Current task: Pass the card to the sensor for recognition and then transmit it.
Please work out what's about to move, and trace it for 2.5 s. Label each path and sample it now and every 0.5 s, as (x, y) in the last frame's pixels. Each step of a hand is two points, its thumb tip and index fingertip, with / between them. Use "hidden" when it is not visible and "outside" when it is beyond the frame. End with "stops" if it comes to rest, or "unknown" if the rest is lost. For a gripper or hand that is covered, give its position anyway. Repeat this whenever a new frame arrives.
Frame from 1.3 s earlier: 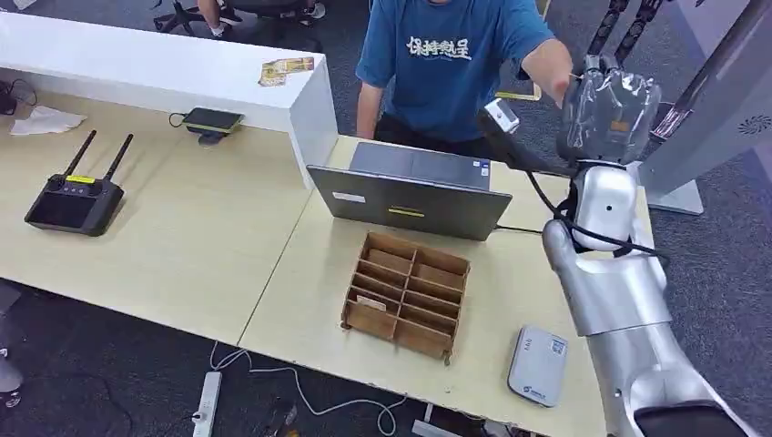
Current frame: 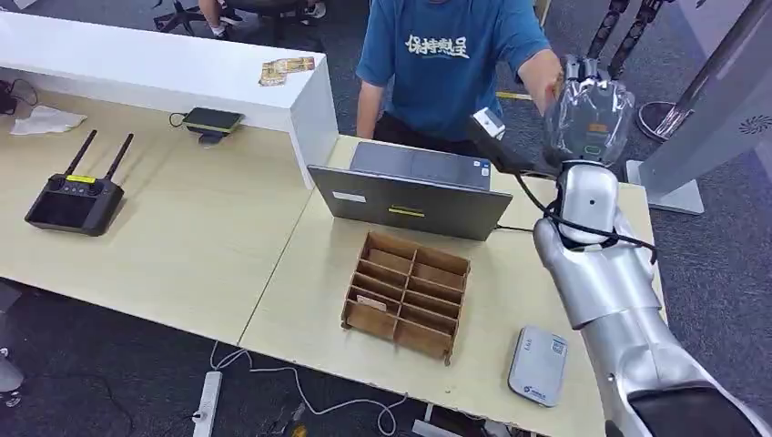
silver robot hand: (556, 92)/(571, 62) (531, 142)/(572, 76) (514, 192)/(579, 117) (507, 230)/(582, 175) (500, 250)/(570, 199) (496, 262)/(562, 214)
human hand: (554, 106)/(567, 104) (399, 81)/(402, 77) (345, 81)/(343, 86) (408, 110)/(411, 129) (418, 125)/(429, 148) (425, 134)/(439, 159)

